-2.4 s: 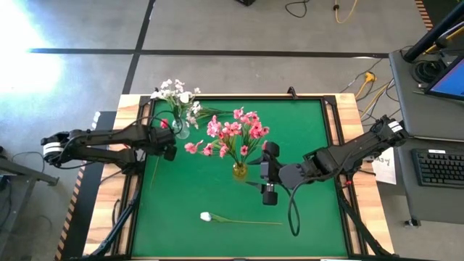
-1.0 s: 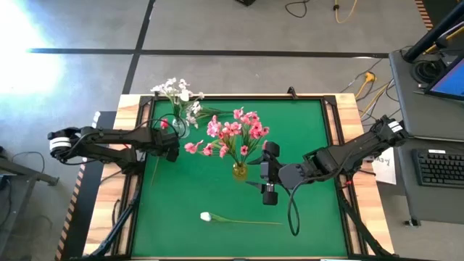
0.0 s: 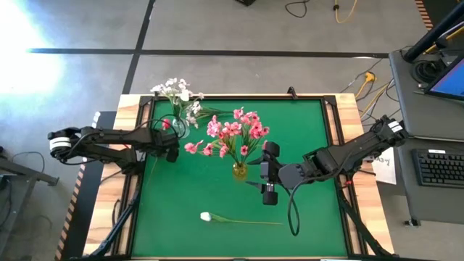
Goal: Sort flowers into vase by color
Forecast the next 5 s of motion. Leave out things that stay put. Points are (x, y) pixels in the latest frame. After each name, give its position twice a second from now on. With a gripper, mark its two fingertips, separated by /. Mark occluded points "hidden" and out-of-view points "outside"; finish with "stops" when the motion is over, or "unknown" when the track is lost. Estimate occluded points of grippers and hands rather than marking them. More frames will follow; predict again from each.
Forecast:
red tulip: (158, 152) (158, 156) (159, 160) (163, 165) (166, 168) (173, 172) (173, 172) (173, 172) (173, 172) (174, 171) (175, 175)
robot's left gripper: (160, 152)/(160, 152) (158, 154)/(158, 154) (160, 157)/(160, 157) (167, 163)/(167, 163) (172, 168)/(172, 168) (180, 162)/(180, 162) (181, 166)/(181, 166) (182, 166)/(182, 172) (177, 167)/(178, 177) (173, 171)/(173, 177) (172, 179)/(172, 179)

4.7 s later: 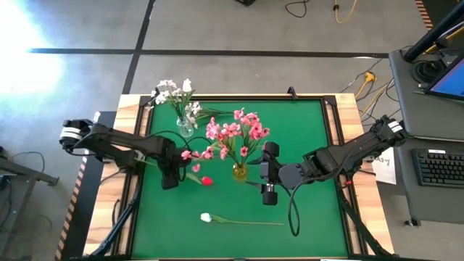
red tulip: (175, 171) (176, 178) (177, 185) (195, 190) (217, 195) (231, 195) (236, 190) (239, 185) (243, 180) (254, 170) (253, 167)
robot's left gripper: (172, 173)/(172, 175) (174, 178)/(174, 178) (173, 183)/(173, 183) (190, 180)/(190, 180) (218, 189)/(218, 189) (225, 188)/(225, 188) (228, 183)/(228, 183) (225, 178)/(222, 186) (210, 171)/(206, 184) (200, 167)/(196, 179) (185, 153)/(182, 166)
robot's right gripper: (246, 181)/(247, 165) (246, 181)/(247, 165) (246, 181)/(247, 165) (242, 183)/(242, 167) (233, 198)/(230, 179) (224, 197)/(223, 183) (224, 189)/(223, 188) (226, 184)/(226, 184) (238, 180)/(238, 179) (248, 170)/(248, 169) (247, 168)/(247, 168)

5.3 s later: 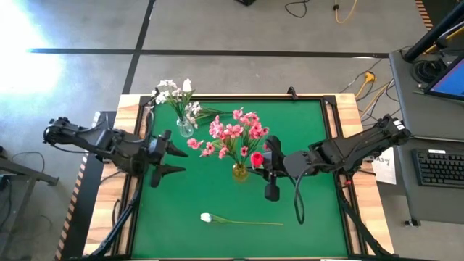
red tulip: (252, 167) (249, 157) (247, 151) (244, 153) (242, 154) (240, 156) (238, 158) (238, 159) (241, 162) (247, 169) (245, 171)
robot's left gripper: (188, 157)/(185, 169) (196, 166)/(194, 177) (205, 170)/(203, 181) stops
robot's right gripper: (247, 169)/(247, 169) (243, 157)/(243, 156) (244, 149)/(244, 148) (240, 152)/(240, 152) (238, 155)/(238, 154) (235, 156)/(235, 155) (234, 157)/(237, 149) (234, 158)/(237, 149) (239, 161)/(243, 151) (240, 166)/(243, 155) (241, 176)/(242, 165)

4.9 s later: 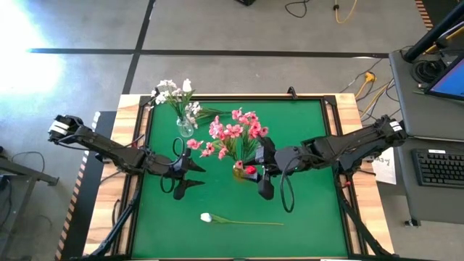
robot's left gripper: (206, 173)/(204, 183) (206, 173)/(204, 183) (206, 173)/(204, 183) (206, 173)/(204, 183) (206, 173)/(204, 183) (205, 173)/(204, 183) (202, 178)/(201, 187) (201, 180)/(199, 190) (200, 182)/(198, 191) (196, 186)/(195, 195) (196, 186)/(195, 195)
robot's right gripper: (242, 176)/(243, 165) (237, 180)/(236, 168) (233, 171)/(231, 157) (230, 144)/(232, 130) (229, 121)/(232, 108) (233, 116)/(236, 103) (258, 124)/(261, 114) (278, 148)/(283, 140) (266, 191)/(267, 181) (250, 209)/(251, 196) (236, 222)/(237, 210)

